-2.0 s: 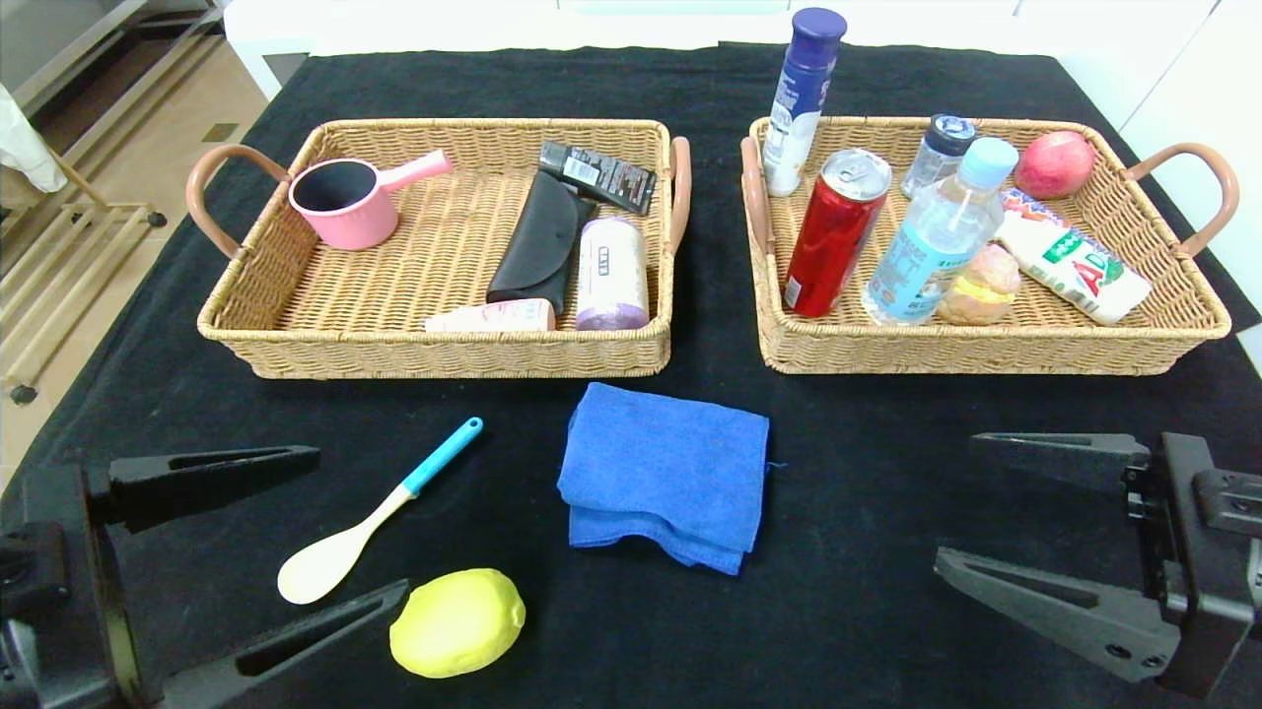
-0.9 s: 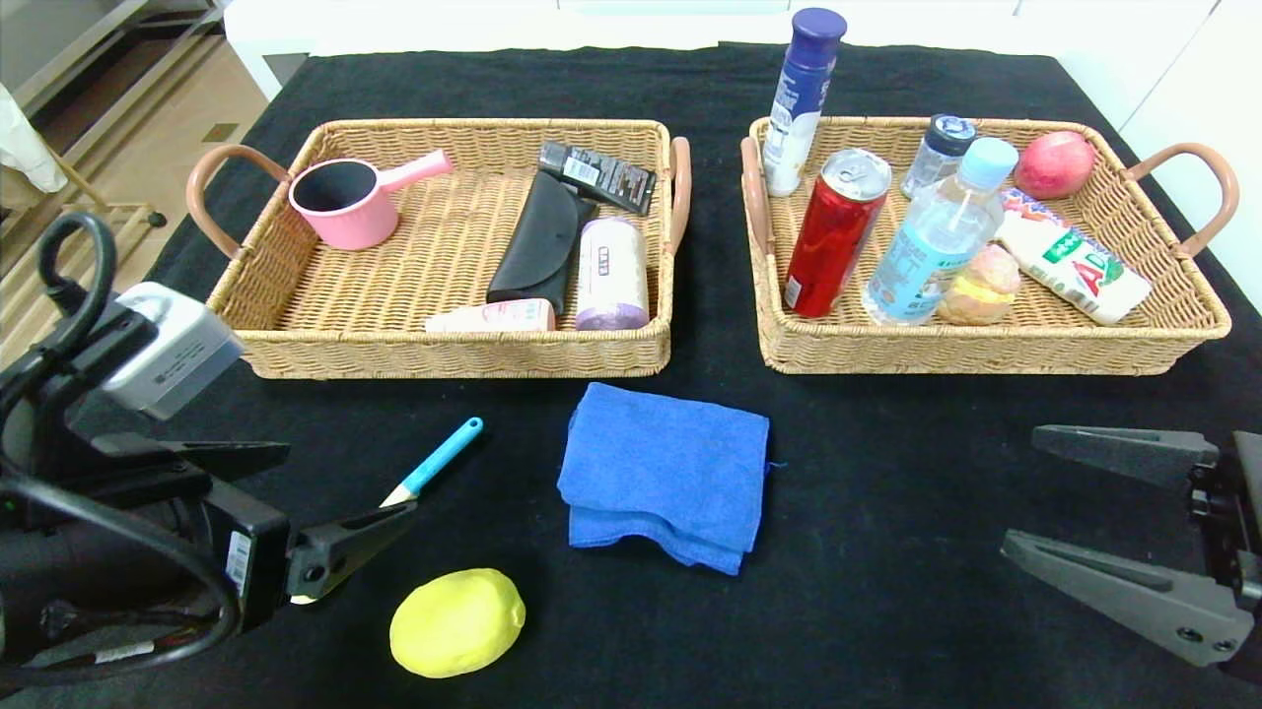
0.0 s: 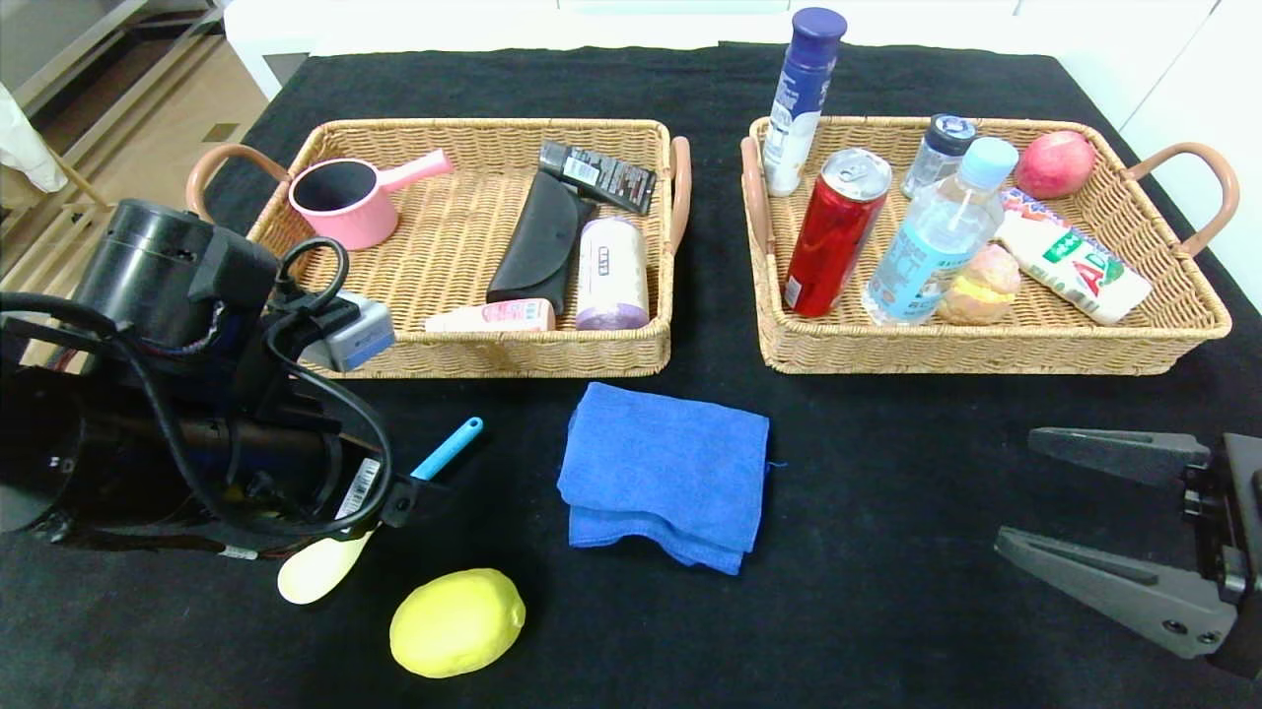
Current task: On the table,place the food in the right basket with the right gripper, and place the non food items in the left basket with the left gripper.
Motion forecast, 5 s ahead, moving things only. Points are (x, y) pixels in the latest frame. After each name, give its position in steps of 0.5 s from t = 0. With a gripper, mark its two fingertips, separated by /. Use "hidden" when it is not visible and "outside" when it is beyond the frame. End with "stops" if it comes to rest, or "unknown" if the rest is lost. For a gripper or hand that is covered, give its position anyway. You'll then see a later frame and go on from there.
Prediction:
cream spoon with blue handle: (377, 516) (377, 516) (377, 516) (377, 516) (377, 518) (383, 518) (382, 517) (374, 511) (350, 477) (332, 405) (344, 310)
left gripper: (377, 449)/(446, 494) (382, 460)/(447, 501) (387, 470)/(449, 506) (390, 474)/(452, 505) (398, 480)/(450, 505) (398, 486)/(420, 498) (397, 486)/(419, 498) (390, 478)/(411, 489) (368, 436)/(388, 446) (356, 366)/(377, 376) (362, 274)/(380, 284)
right gripper: (1027, 437)/(994, 540) (1022, 443)/(987, 543) (1017, 448)/(981, 546) (1013, 449)/(980, 548) (1011, 451)/(978, 550) (1009, 453)/(976, 551) (1008, 456)/(974, 553) (1007, 460)/(972, 559) (1003, 466)/(969, 565) stops

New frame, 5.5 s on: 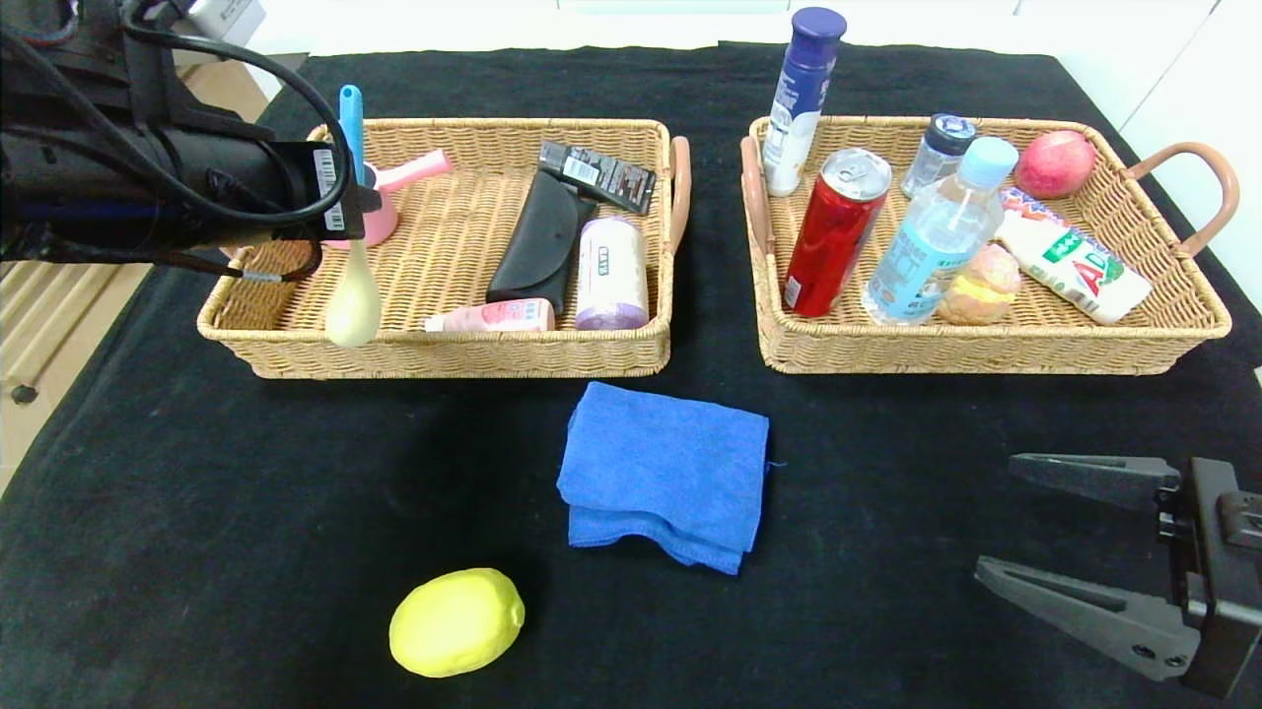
cream spoon with blue handle: (355, 223) (392, 179) (417, 175) (440, 185) (457, 188) (466, 195) (469, 196) (470, 199) (470, 217) (462, 239) (457, 268)
left gripper: (367, 189)/(383, 199) (399, 154)/(414, 160) (422, 154)/(438, 159) (446, 161)/(460, 167) (463, 163)/(478, 169) (471, 169)/(486, 175) (473, 171)/(489, 177) (474, 173)/(490, 179) (477, 191)/(492, 197) (471, 195)/(487, 206) (488, 194)/(506, 215)

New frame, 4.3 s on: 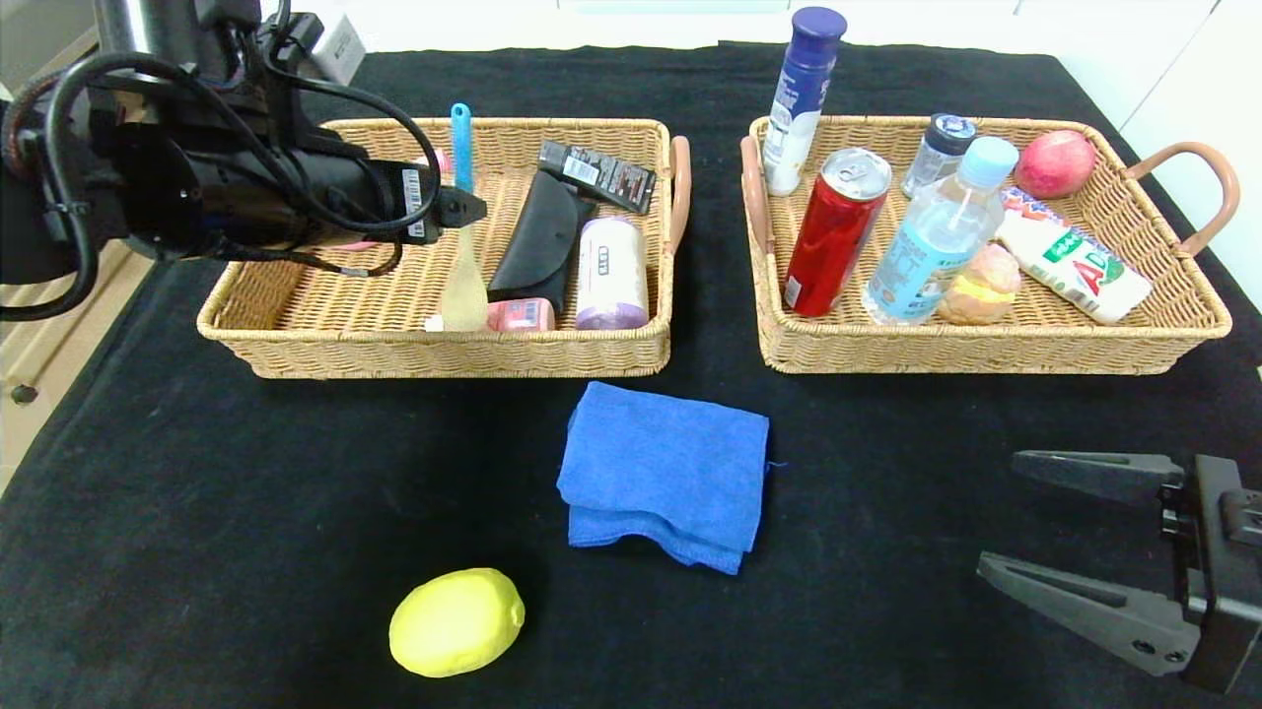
cream spoon with blue handle: (463, 226) (458, 265) stops
left gripper: (473, 201)/(489, 209) (466, 182)/(483, 201) (546, 225)/(564, 252) (607, 331)/(636, 365) (623, 379)/(660, 433) (635, 423)/(681, 497) (644, 450)/(689, 525) (651, 464)/(688, 521) (658, 477)/(687, 516) (668, 491)/(685, 511) (688, 476)/(703, 491)
right gripper: (1012, 463)/(976, 565) (1012, 461)/(976, 563) (1021, 451)/(986, 553) (1093, 388)/(1049, 472) (1137, 367)/(1093, 443) (1179, 349)/(1136, 418) (1198, 342)/(1155, 407) (1196, 344)/(1153, 409) (1194, 346)/(1152, 411) (1196, 346)/(1154, 413) (1211, 339)/(1171, 405)

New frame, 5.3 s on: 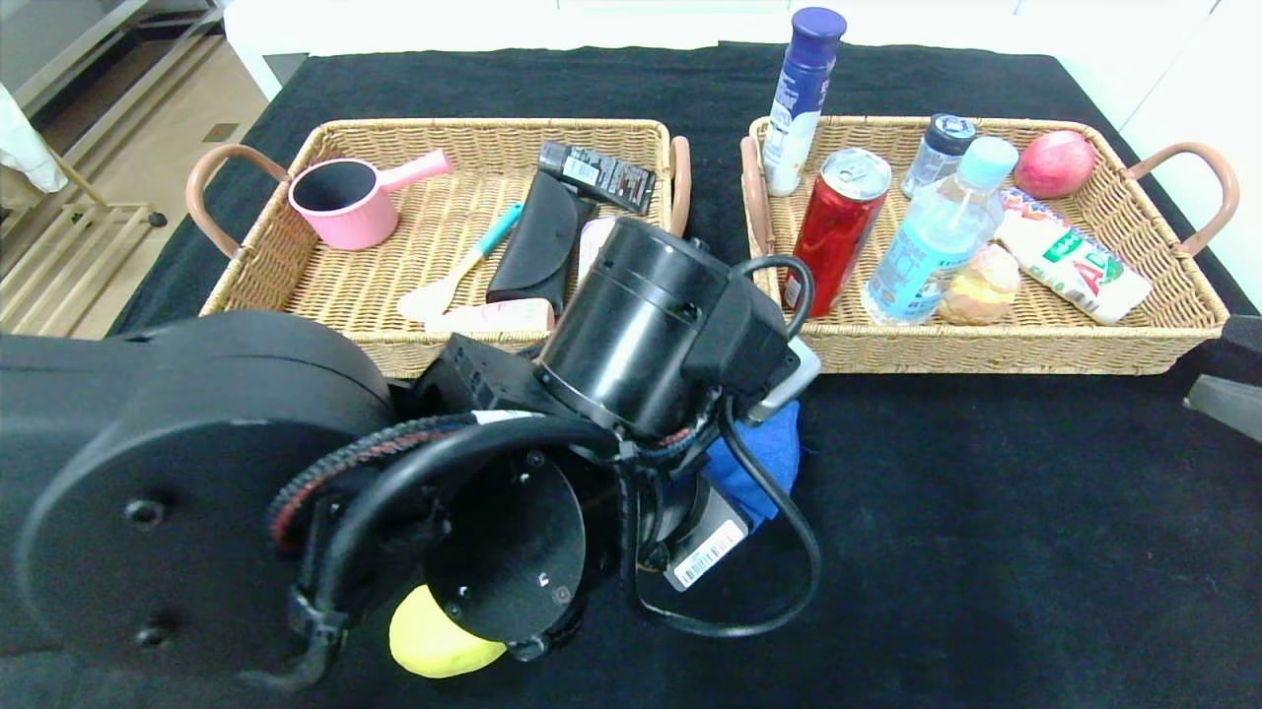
blue cloth: (696, 449) (676, 334) (579, 226) (528, 184) (512, 186) (511, 198) (519, 217) (523, 227) stops
left gripper: (704, 457)/(720, 473) (695, 341)/(713, 358) (589, 223)/(604, 237) (539, 174)/(552, 187) (527, 173)/(541, 185) (528, 179)/(542, 193) (536, 190)/(551, 206) (539, 188)/(556, 213) (531, 236)/(552, 274) (512, 338)/(541, 387) (484, 437)/(526, 500)
right gripper: (1223, 333)/(1185, 396) (1212, 339)/(1174, 406) (1194, 347)/(1157, 414) (1187, 351)/(1151, 418) (1186, 352)/(1150, 420) (1186, 353)/(1150, 422) (1187, 353)/(1151, 423) (1187, 353)/(1152, 423) (1184, 355)/(1149, 427) (1179, 360)/(1143, 433) (1173, 363)/(1138, 437)

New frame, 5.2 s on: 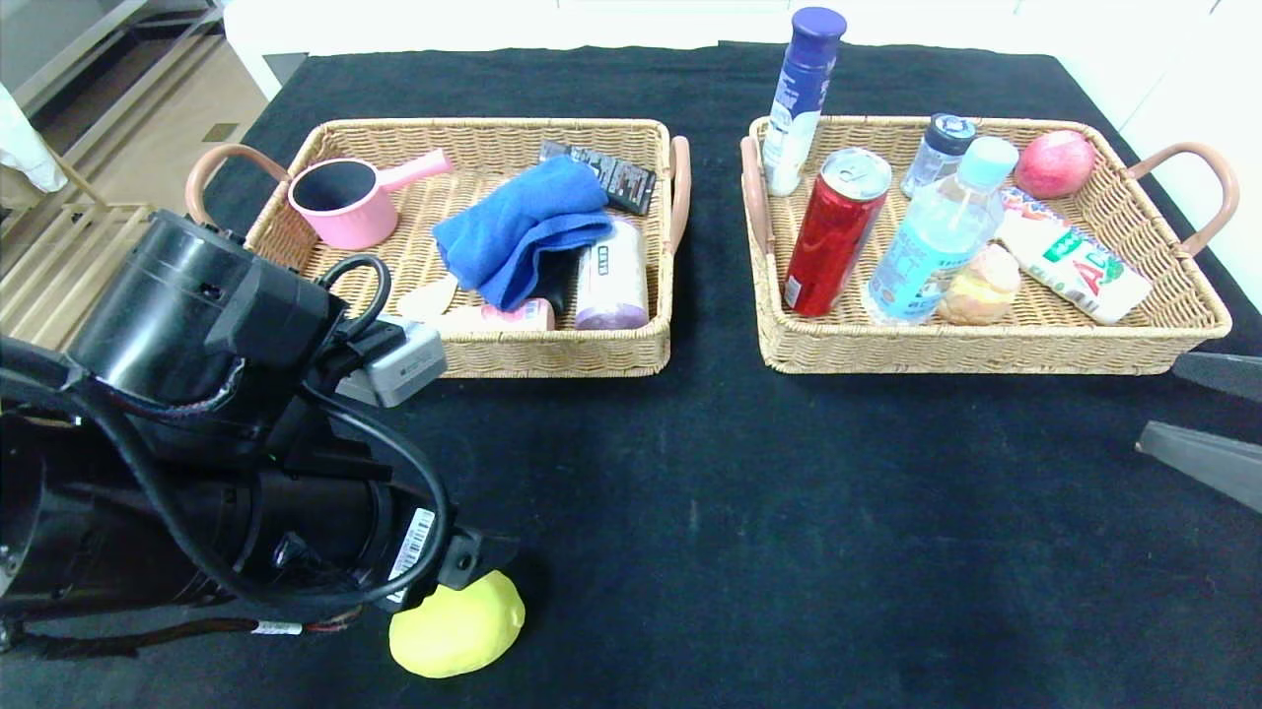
yellow lemon: (457, 622) (457, 622) (457, 622) (457, 622) (457, 621) (459, 620) (463, 620) (463, 620) (461, 606) (498, 537) (596, 494)
left gripper: (473, 477)/(521, 546) (458, 529)/(513, 611) (461, 551)/(524, 643) (461, 563)/(531, 664) (453, 567)/(517, 669) (452, 573)/(507, 664) (455, 575)/(508, 664) (455, 575)/(509, 664) (458, 561)/(511, 649) (510, 492)/(561, 572) (615, 449)/(661, 532)
right gripper: (1171, 364)/(1136, 439) (1163, 370)/(1128, 449) (1161, 372)/(1126, 451) (1159, 372)/(1124, 453) (1159, 374)/(1124, 453) (1159, 374)/(1124, 453) (1159, 374)/(1124, 455) (1157, 378)/(1123, 460) (1161, 381)/(1127, 467) (1170, 384)/(1140, 472) (1183, 376)/(1146, 457)

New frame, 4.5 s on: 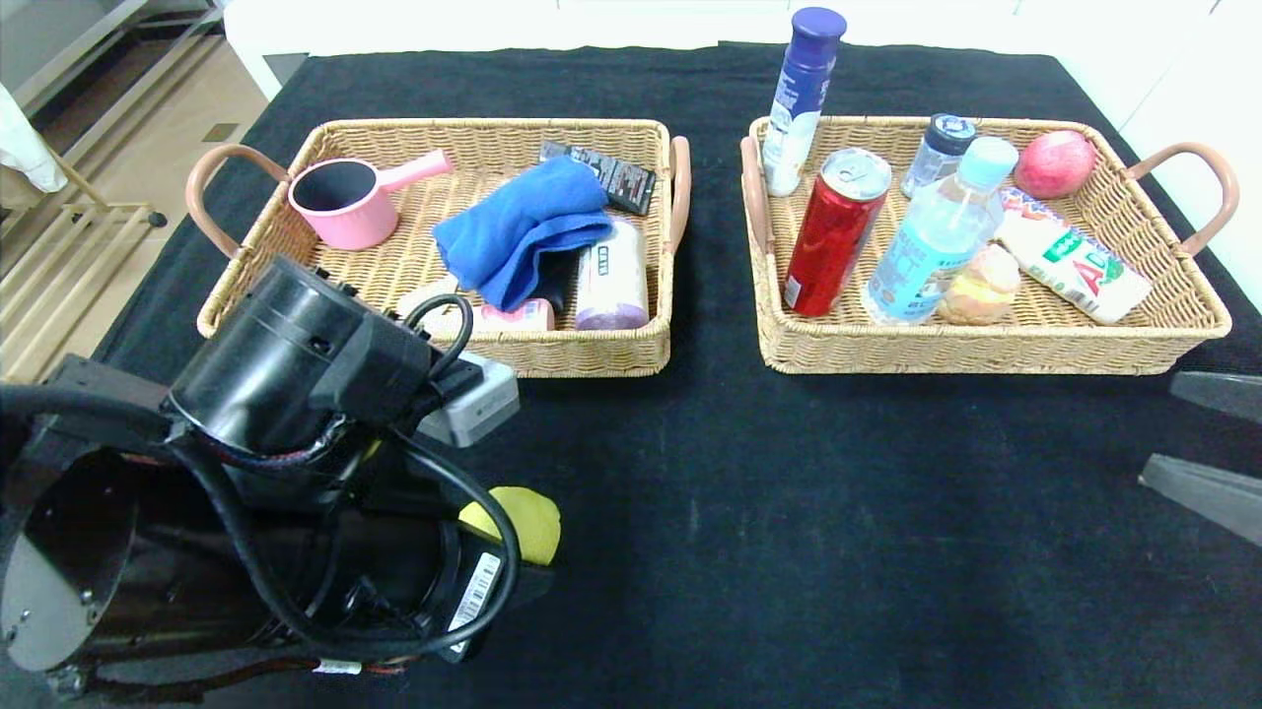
yellow lemon: (491, 540) (589, 497) (720, 463) (796, 457) (816, 459) hidden hidden hidden hidden (818, 467) (818, 467)
left gripper: (503, 494)/(554, 575) (608, 452)/(654, 534) (741, 423)/(778, 504) (803, 420)/(844, 495) (808, 421)/(854, 490) (801, 427)/(854, 496) (794, 422)/(861, 505) (780, 438)/(858, 524) (766, 457)/(855, 545) (714, 487)/(818, 585) (553, 523)/(678, 648)
right gripper: (1169, 384)/(1140, 473) (1182, 377)/(1145, 458) (1185, 373)/(1146, 455) (1205, 354)/(1164, 429) (1228, 337)/(1183, 408) (1219, 348)/(1170, 419) (1212, 352)/(1164, 423) (1222, 359)/(1177, 432) (1236, 366)/(1192, 443) (1240, 377)/(1200, 456) (1207, 402)/(1174, 482)

